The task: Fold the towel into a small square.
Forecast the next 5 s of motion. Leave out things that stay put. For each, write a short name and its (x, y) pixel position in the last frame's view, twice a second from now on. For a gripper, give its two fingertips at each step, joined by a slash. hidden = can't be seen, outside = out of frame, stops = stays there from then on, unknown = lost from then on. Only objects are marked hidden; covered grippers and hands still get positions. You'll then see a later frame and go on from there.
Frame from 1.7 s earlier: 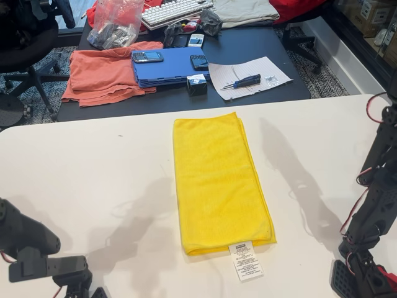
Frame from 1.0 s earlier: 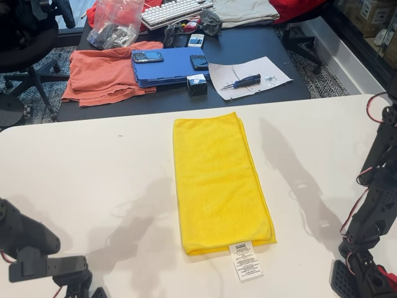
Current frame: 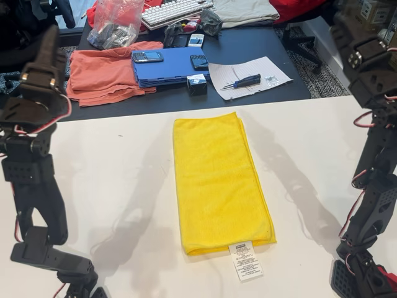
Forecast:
left gripper: (54, 26)/(63, 50) (105, 99)/(100, 123) (127, 141)/(115, 164) (127, 150)/(112, 172) (127, 150)/(111, 172) (128, 151)/(112, 172) (129, 151)/(113, 172) (128, 151)/(113, 172) (129, 153)/(113, 173) (130, 155)/(114, 174) (131, 155)/(115, 175)
right gripper: (338, 15)/(332, 29) (307, 67)/(307, 82) (280, 146)/(289, 155) (269, 208)/(281, 211) (263, 234)/(276, 235) (256, 243)/(274, 244) (257, 247)/(279, 248) (260, 241)/(282, 243) (262, 229)/(284, 233) (262, 223)/(283, 227) (258, 229)/(280, 232)

